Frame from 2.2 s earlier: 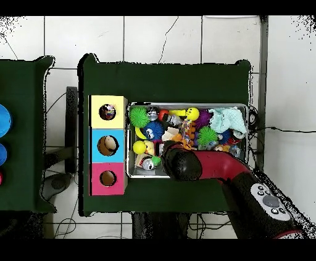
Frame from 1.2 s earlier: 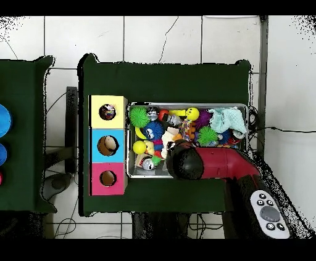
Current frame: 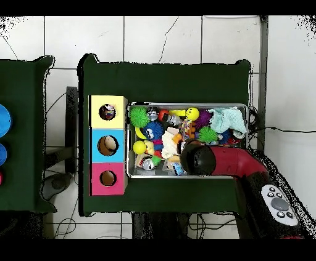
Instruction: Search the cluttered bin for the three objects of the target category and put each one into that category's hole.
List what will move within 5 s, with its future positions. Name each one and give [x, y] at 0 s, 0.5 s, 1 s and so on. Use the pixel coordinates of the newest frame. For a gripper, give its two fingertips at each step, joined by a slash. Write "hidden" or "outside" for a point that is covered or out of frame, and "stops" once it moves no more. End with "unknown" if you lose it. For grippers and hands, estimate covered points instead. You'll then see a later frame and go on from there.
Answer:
gripper: [187, 142]/[197, 142] [176, 141]/[185, 140] [179, 137]/[189, 138] [181, 136]/[190, 137] [180, 137]/[189, 138] [179, 140]/[189, 141] [180, 144]/[189, 145] [182, 137]/[191, 139] [184, 130]/[194, 131] [182, 132]/[192, 133] [182, 138]/[191, 139]

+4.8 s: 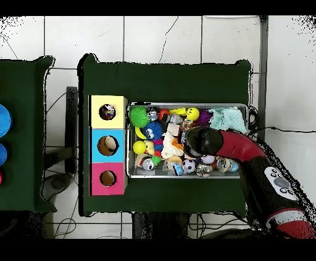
multicolored patterned cloth: [188, 132] [188, 132] [188, 132] [188, 132] [187, 132] [183, 128] [175, 126] [160, 130] [135, 135] [121, 142] [130, 138]
gripper: [182, 137]/[191, 138] [182, 138]/[191, 140] [183, 138]/[192, 139] [190, 139]/[190, 139] [189, 137]/[189, 137] [186, 135]/[186, 135] [180, 134]/[180, 134] [167, 141]/[167, 141] [134, 148]/[134, 148] [121, 154]/[121, 154] [131, 152]/[131, 152]

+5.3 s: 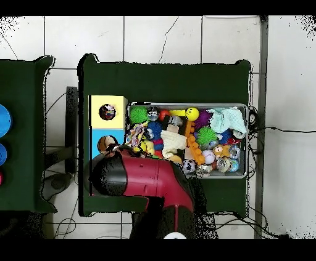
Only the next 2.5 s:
multicolored patterned cloth: [135, 136] [127, 130] [119, 127] [117, 127] [107, 126] [103, 126]
gripper: [134, 146]/[134, 146] [124, 141]/[124, 141] [118, 139]/[118, 139] [113, 140]/[113, 140] [105, 139]/[105, 139] [101, 138]/[101, 138]

